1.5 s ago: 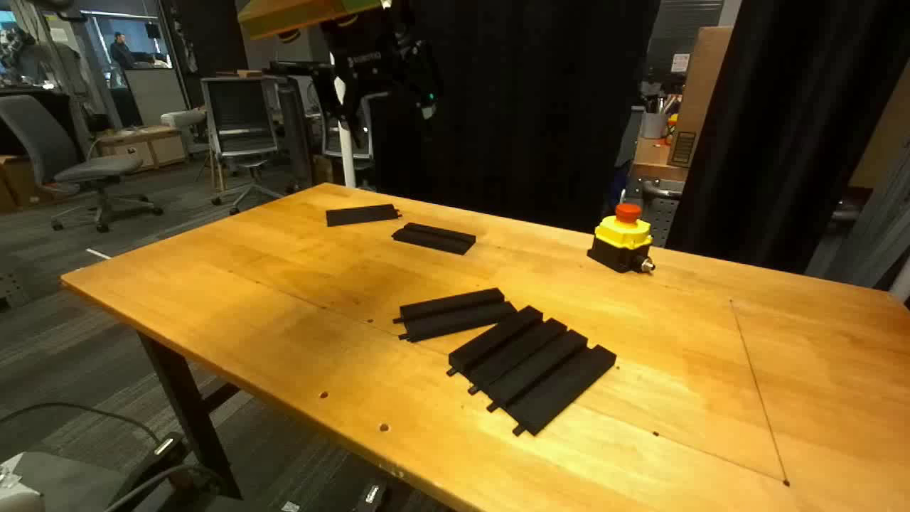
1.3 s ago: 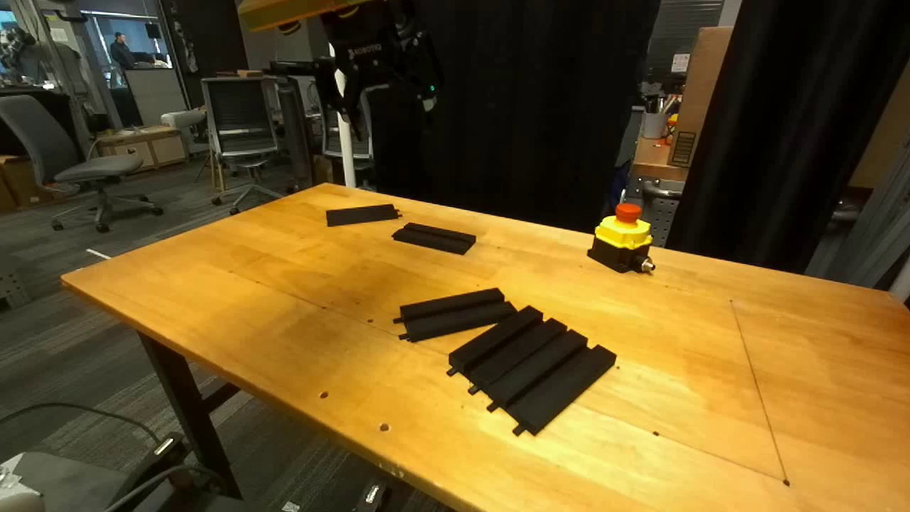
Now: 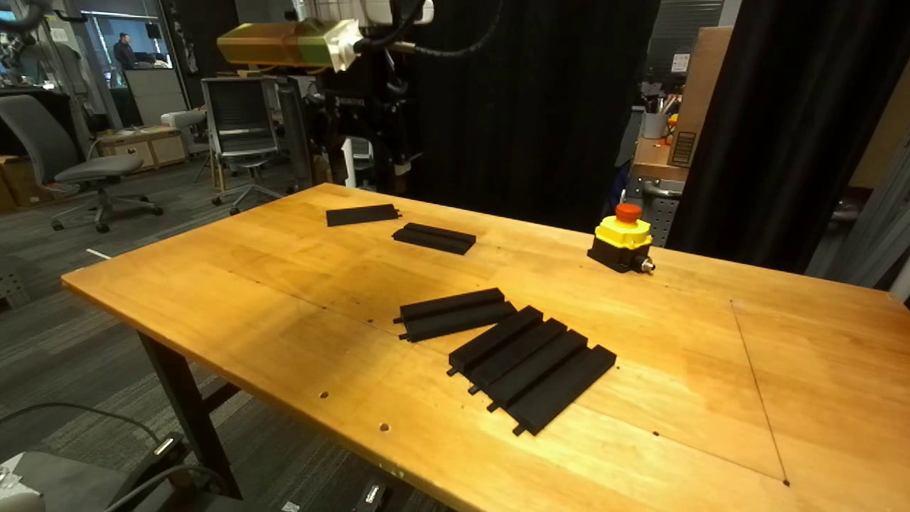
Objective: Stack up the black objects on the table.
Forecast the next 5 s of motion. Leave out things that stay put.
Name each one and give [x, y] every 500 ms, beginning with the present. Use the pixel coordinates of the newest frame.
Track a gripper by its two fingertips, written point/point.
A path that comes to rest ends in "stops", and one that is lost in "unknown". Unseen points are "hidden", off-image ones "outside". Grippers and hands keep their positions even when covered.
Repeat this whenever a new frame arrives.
black grooved track piece: [456, 313] [456, 313] [456, 313] [456, 313] [456, 313] [456, 313] [456, 313] [465, 307] [481, 295] [495, 299] [507, 320]
gripper: [399, 191]/[345, 181] [412, 219]/[367, 202] [426, 261]/[390, 236] [437, 297]/[408, 266] [448, 318]/[424, 284] [454, 330]/[433, 294] [452, 338]/[435, 306] [454, 330]/[439, 303] [472, 306]/[451, 280] [507, 321]/[478, 294] [533, 343]/[499, 318]

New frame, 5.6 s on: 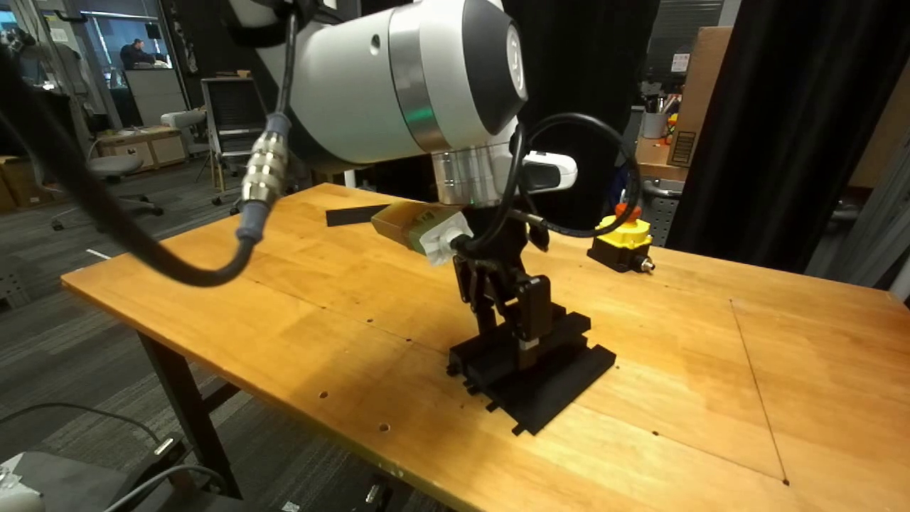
black grooved track piece: [522, 346] [522, 349] [519, 337] [502, 317] [483, 302] [477, 291] [475, 286] [471, 290] [471, 296] [475, 298] [479, 299]
black grooved track piece: [509, 348] [510, 349] [509, 341] [493, 324] [478, 312] stops
gripper: [526, 363]/[492, 340] [526, 367]/[493, 347] [525, 355]/[492, 337] [512, 333]/[479, 319] [492, 317]/[458, 304] [491, 300]/[456, 288] [485, 297]/[451, 282] [480, 302]/[448, 284] [480, 308]/[447, 291] [485, 311]/[452, 294] [488, 312]/[456, 295]

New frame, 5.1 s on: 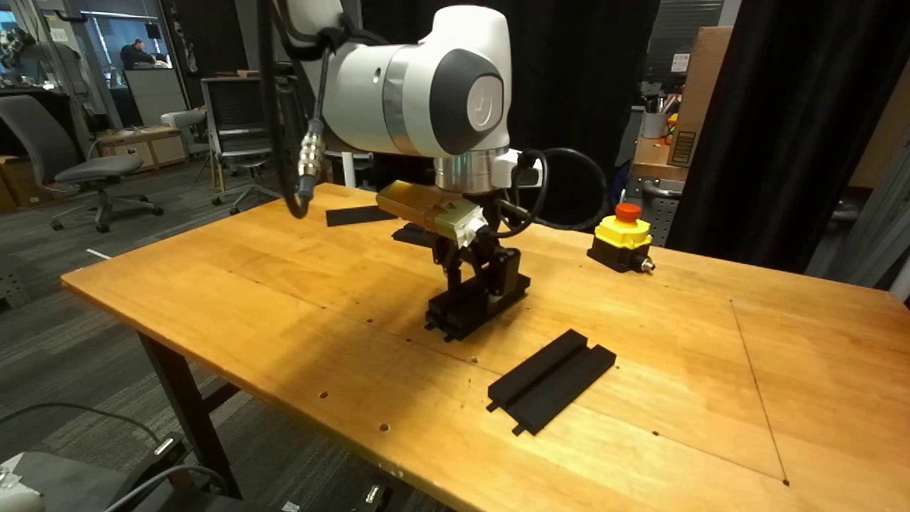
black grooved track piece: [552, 380] [552, 380] [552, 380] [552, 380] [552, 380] [552, 380] [552, 380] [552, 380] [550, 374] [538, 357] [521, 321]
gripper: [489, 312]/[456, 295] [495, 311]/[451, 288] [494, 281]/[449, 258] [516, 299]/[471, 269] [537, 343]/[482, 305] [553, 378]/[491, 334] [549, 409]/[488, 361] [556, 417]/[496, 370] [551, 409]/[506, 374] [542, 398]/[501, 364] [524, 346]/[488, 320]

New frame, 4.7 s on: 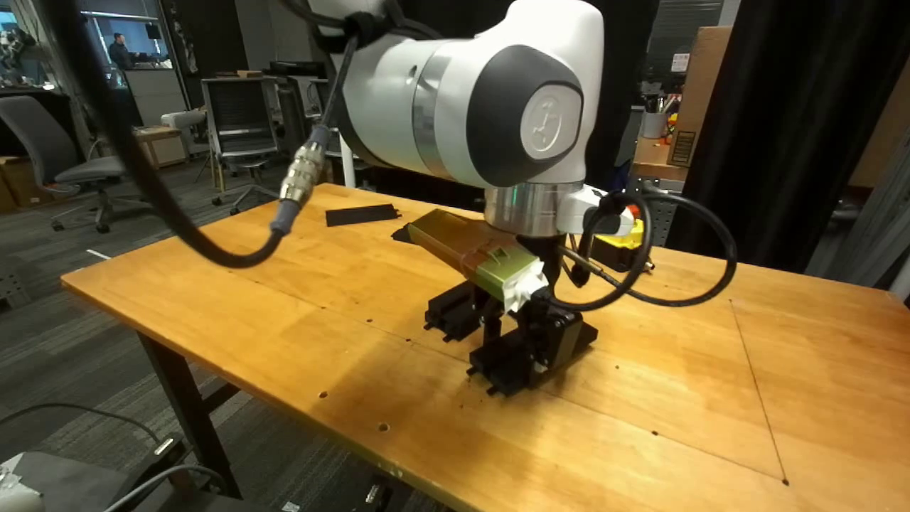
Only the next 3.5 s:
black grooved track piece: [533, 350] [515, 307] [498, 274] [486, 269] [482, 279] [479, 288] stops
gripper: [532, 382]/[494, 351] [518, 329]/[482, 305] [493, 295]/[459, 274] [484, 294]/[450, 273] [480, 303]/[445, 282] [481, 309]/[446, 288] stops

